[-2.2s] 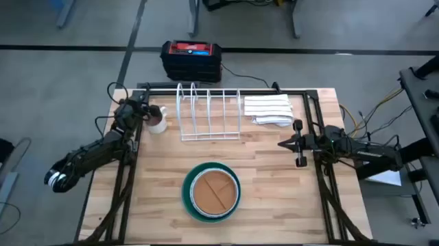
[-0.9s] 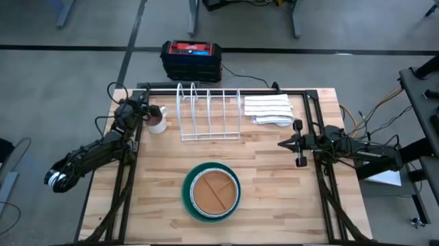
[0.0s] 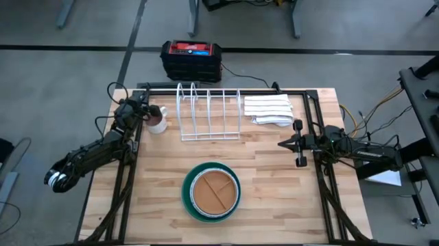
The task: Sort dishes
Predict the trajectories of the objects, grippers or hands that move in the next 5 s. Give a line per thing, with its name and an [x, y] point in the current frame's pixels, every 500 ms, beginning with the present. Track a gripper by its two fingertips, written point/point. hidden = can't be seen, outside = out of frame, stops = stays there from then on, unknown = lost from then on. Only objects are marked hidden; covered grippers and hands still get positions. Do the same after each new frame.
robot's left gripper: [149, 95]/[149, 95] [149, 95]/[149, 95] [149, 95]/[149, 95] [149, 95]/[149, 95] [149, 96]/[149, 96] [149, 89]/[149, 89] [153, 79]/[153, 79] [181, 99]/[181, 99] [188, 113]/[188, 113] [199, 118]/[199, 118] [201, 149]/[201, 149]
robot's right gripper: [278, 144]/[278, 144] [278, 144]/[278, 144] [278, 144]/[278, 144] [278, 144]/[278, 144] [278, 144]/[278, 144] [279, 141]/[279, 141] [279, 136]/[279, 136] [279, 136]/[279, 136] [279, 136]/[279, 136] stops

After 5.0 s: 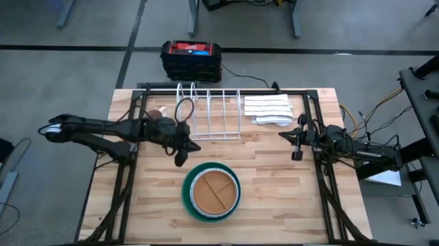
robot's left gripper: [201, 149]/[201, 149] [206, 148]/[206, 148] [213, 164]/[213, 164] [204, 180]/[204, 180] [200, 178]/[200, 178] [200, 178]/[200, 178] [202, 178]/[203, 179] [200, 176]/[203, 181] [196, 176]/[199, 180] stops

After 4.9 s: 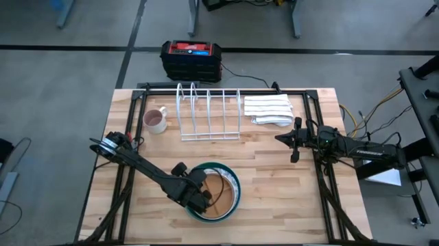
brown divided plate: [212, 195] [214, 189] [217, 177] [221, 118] [215, 98] [227, 148] [237, 163] [244, 155] [242, 155] [241, 155] [246, 154]
robot's left gripper: [198, 178]/[198, 178] [198, 175]/[198, 175] [202, 157]/[202, 157] [207, 100]/[207, 100] [192, 76]/[192, 76] [212, 132]/[212, 132] [225, 144]/[225, 144] [231, 137]/[231, 137] stops
robot's right gripper: [275, 137]/[275, 137] [275, 137]/[275, 137] [275, 137]/[275, 137] [275, 137]/[275, 137] [273, 138]/[273, 138] [274, 139]/[274, 139] [273, 145]/[271, 141] [270, 149]/[267, 140] [259, 153]/[257, 144] [260, 147]/[259, 137] [253, 151]/[252, 142]

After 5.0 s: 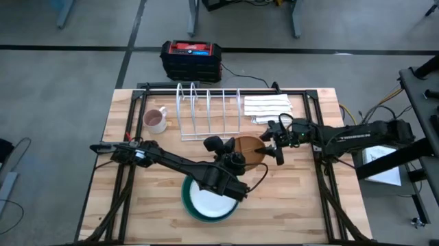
brown divided plate: [246, 154] [249, 152] [254, 146] [255, 137] [241, 113] [230, 87] [232, 91] [232, 94] [231, 96] [231, 99] [231, 100]
robot's left gripper: [234, 138]/[234, 138] [234, 145]/[236, 147] [235, 141]/[241, 148] [242, 138]/[243, 139] [227, 111]/[229, 112] [221, 95]/[223, 95] [225, 99]/[226, 99] [223, 100]/[225, 100] [223, 102]/[225, 102] [224, 105]/[225, 105] [224, 106]/[225, 106]
robot's right gripper: [253, 151]/[252, 142] [251, 145]/[250, 142] [259, 143]/[258, 140] [257, 134]/[257, 127] [270, 124]/[275, 113] [276, 128]/[281, 119] stops

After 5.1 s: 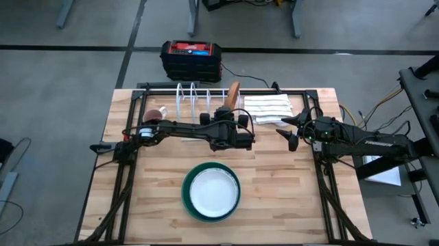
brown divided plate: [231, 100] [232, 101] [232, 102] [232, 102] [233, 103] [233, 104] [232, 105] [232, 107] [232, 108] stops
robot's left gripper: [224, 106]/[225, 106] [224, 107]/[226, 107] [225, 108]/[227, 108] [225, 108]/[227, 108] [226, 109]/[227, 109] [226, 110]/[227, 110] [226, 111]/[227, 111] [226, 113]/[227, 113] [226, 114]/[228, 114] [225, 117]/[227, 117] [224, 118]/[226, 118]

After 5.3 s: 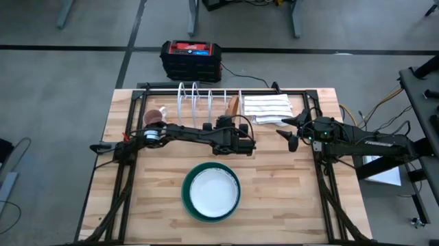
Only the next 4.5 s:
robot's left gripper: [225, 119]/[227, 119] [225, 121]/[227, 121] [226, 121]/[228, 121] [226, 122]/[228, 122] [226, 122]/[228, 122] [226, 122]/[228, 122] [226, 122]/[228, 122] [226, 122]/[228, 123] [226, 124]/[230, 124] [227, 123]/[234, 124]

